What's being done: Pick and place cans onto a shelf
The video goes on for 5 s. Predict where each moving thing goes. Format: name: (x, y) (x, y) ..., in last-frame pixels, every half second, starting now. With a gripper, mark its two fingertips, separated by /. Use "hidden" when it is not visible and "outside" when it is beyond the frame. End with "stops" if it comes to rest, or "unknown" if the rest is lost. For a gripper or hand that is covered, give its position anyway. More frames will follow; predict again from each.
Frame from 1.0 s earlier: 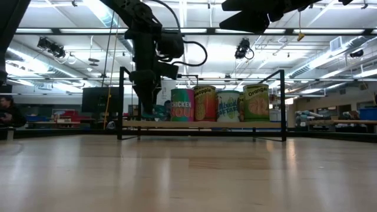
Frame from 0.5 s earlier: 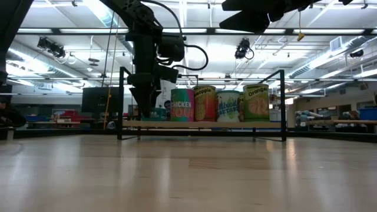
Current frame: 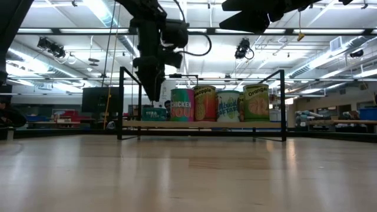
robot's left gripper: (156, 101)/(151, 101) (162, 70)/(159, 62) (175, 43)/(170, 28) (165, 51)/(154, 34) (138, 40)/(122, 16) (114, 52)/(91, 27) (99, 49)/(66, 21) (69, 32)/outside (62, 36)/outside stops
robot's right gripper: (222, 10)/(220, 27) (222, 11)/(219, 27) (230, 6)/(222, 28) outside/(252, 27) outside/(270, 18) (288, 1)/(278, 30) (287, 12)/(282, 40) stops

